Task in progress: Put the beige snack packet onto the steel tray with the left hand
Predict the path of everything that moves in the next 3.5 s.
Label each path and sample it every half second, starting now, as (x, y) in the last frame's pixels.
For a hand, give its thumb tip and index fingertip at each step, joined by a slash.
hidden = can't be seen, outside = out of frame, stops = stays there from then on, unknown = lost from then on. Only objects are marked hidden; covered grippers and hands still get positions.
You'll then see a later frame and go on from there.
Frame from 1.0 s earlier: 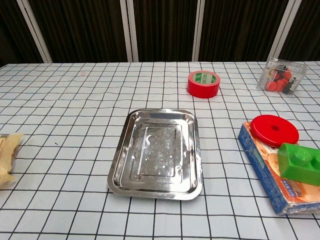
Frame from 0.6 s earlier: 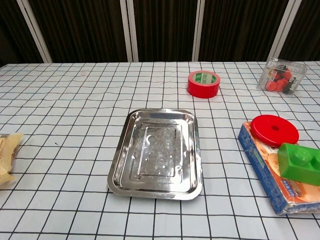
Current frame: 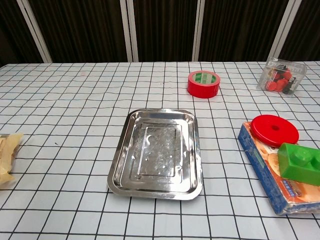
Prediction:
beige snack packet: (2, 159) (1, 157) (0, 154) (0, 152) (65, 113) (149, 120) (171, 131) (171, 131)
left robot hand: outside (0, 173)/(18, 134) (0, 171)/(20, 137) (0, 168)/(13, 130) (58, 132)/(83, 90) (143, 137)/(167, 93) (151, 144)/(182, 88) (128, 139)/(163, 74)

